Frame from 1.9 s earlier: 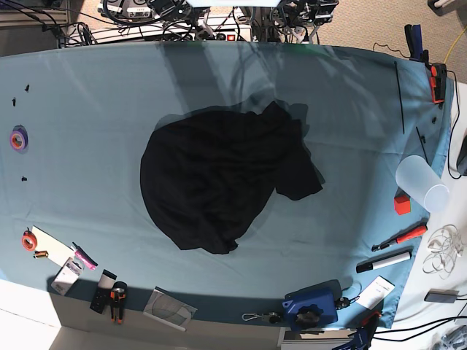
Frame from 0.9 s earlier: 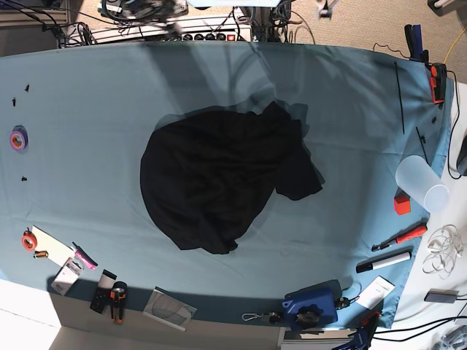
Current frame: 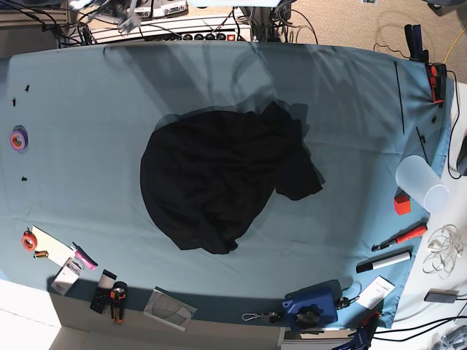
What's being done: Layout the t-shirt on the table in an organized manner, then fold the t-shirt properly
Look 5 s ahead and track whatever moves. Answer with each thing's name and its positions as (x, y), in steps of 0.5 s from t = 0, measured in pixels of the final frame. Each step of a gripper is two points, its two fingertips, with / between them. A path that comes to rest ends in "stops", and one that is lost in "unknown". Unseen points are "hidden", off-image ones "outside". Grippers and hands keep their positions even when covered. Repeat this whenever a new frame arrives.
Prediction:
black t-shirt: (221, 174) (221, 174) (221, 174) (221, 174) (221, 174) (227, 178) (222, 190) (192, 195) (179, 191) (173, 185) (157, 181)
robot's left gripper: outside (371, 29)/(371, 29) (378, 94)/(377, 94) (373, 112)/(341, 104) (372, 111)/(339, 104) (370, 110)/(337, 104) (370, 110)/(337, 104) (370, 110)/(337, 104) (339, 121)/(306, 106) (284, 122)/(254, 103) (256, 119)/(229, 96)
robot's right gripper: outside (131, 61)/(131, 61) (117, 107)/(116, 108) (149, 107)/(132, 122) (217, 109)/(208, 128) (255, 130)/(248, 144) (231, 172)/(230, 173) (126, 209)/(124, 210) (116, 169)/(114, 169) (131, 192)/(128, 192) (81, 161)/(79, 160)

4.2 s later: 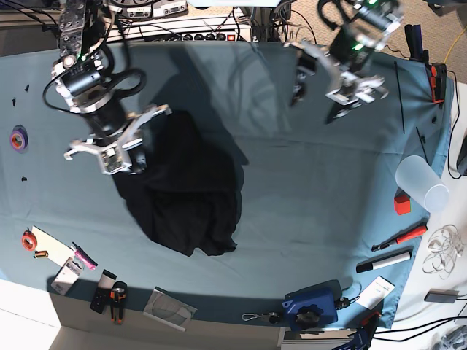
black t-shirt: (182, 188) (166, 183) (150, 179) (137, 175) stops
robot's left gripper: (324, 123)/(293, 108) (268, 117)/(239, 96) (257, 123)/(229, 100) (257, 123)/(229, 100) (243, 146)/(216, 123) (152, 155)/(132, 126) (162, 181)/(142, 157) (210, 199)/(190, 188) (211, 192)/(198, 185) (231, 192)/(230, 192) (307, 188)/(307, 188)
robot's right gripper: (146, 166)/(144, 167) (108, 188)/(106, 188) (55, 161)/(53, 160) (72, 153)/(57, 151) (37, 175)/(21, 170) (58, 133)/(44, 129) (108, 136)/(96, 137) (123, 146)/(115, 148) (66, 196)/(66, 196) (32, 187)/(31, 186) (31, 177)/(30, 177)

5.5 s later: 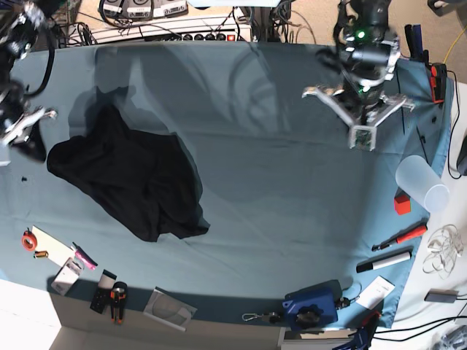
robot's left gripper: (355, 138)/(355, 138) (370, 132)/(369, 132) (370, 132)/(369, 132) (370, 132)/(369, 132) (370, 132)/(369, 132) (365, 133)/(364, 133) (361, 133)/(360, 132) stops
robot's right gripper: (47, 152)/(47, 152) (65, 121)/(50, 126) (110, 134)/(94, 139) (110, 151)/(93, 155) (72, 163)/(71, 163) (80, 161)/(73, 164) (45, 191)/(31, 207) (73, 158)/(63, 177) (64, 187)/(54, 204) (72, 193)/(62, 211) (71, 187)/(60, 208)

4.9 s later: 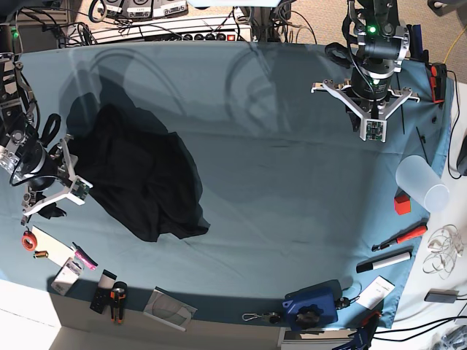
black t-shirt: (136, 175) (136, 175) (136, 175) (136, 175) (136, 175) (136, 175) (136, 175) (136, 175) (127, 180) (115, 185) (108, 184)
robot's left gripper: (361, 133)/(360, 133) (361, 133)/(360, 133) (361, 133)/(360, 133) (361, 133)/(360, 133) (361, 133)/(360, 133) (361, 133)/(360, 133) (361, 133)/(360, 133) (361, 133)/(360, 133) (361, 133)/(360, 133) (322, 144)/(321, 144) (282, 163)/(282, 163)
robot's right gripper: (70, 188)/(59, 209) (82, 156)/(76, 178) (85, 161)/(79, 183) (108, 163)/(95, 183) (119, 140)/(100, 152) (95, 123)/(76, 126) (96, 125)/(76, 124) (105, 138)/(88, 135) (106, 153)/(105, 153) (37, 177)/(37, 177) (29, 165)/(28, 164)

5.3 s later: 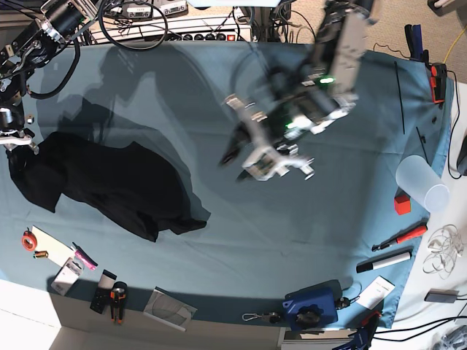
black t-shirt: (109, 183) (112, 182) (112, 181) (113, 181) (125, 184) (166, 216) (182, 227) (175, 214) (198, 185) (204, 162) (202, 165)
robot's left gripper: (240, 184)/(224, 171) (191, 195)/(182, 179) (164, 215)/(161, 194) (152, 216)/(153, 196) (176, 199)/(176, 197) (277, 267)/(276, 265) (298, 257)/(297, 257) (269, 226)/(268, 225) (267, 118)/(266, 117) (264, 76)/(263, 74) (270, 98)/(269, 97)
robot's right gripper: (28, 164)/(27, 163) (36, 161)/(35, 161) (37, 160)/(37, 160) (40, 159)/(39, 158) (40, 159)/(39, 158) (89, 206)/(88, 206) (76, 219)/(75, 218) (45, 199)/(44, 199) (79, 174)/(78, 174) (66, 133)/(65, 133) (68, 121)/(68, 122)

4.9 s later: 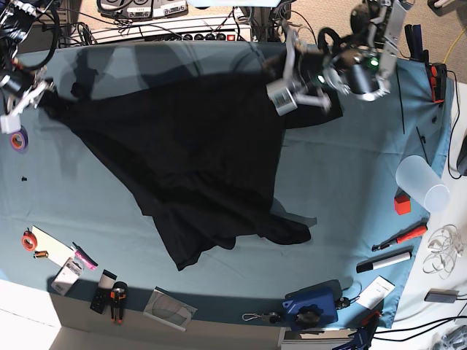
black t-shirt: (203, 153) (201, 211) (203, 211) (192, 208) (192, 204) stops
robot's left gripper: (266, 74)/(265, 72) (327, 230)/(325, 229) (259, 190)/(258, 188) (188, 169)/(187, 167) (244, 191)/(243, 191) (265, 211)/(238, 194) (277, 201)/(243, 182) (380, 177)/(351, 171) (392, 173)/(364, 168) (392, 173)/(364, 168) (387, 174)/(359, 168)
robot's right gripper: (70, 108)/(69, 108) (30, 217)/(29, 217) (75, 271)/(74, 270) (59, 278)/(57, 277) (57, 287)/(46, 281) (76, 294)/(66, 290) (83, 268)/(71, 269) (151, 178)/(140, 182) (215, 144)/(205, 154) (241, 155)/(232, 169) (236, 167)/(235, 168)

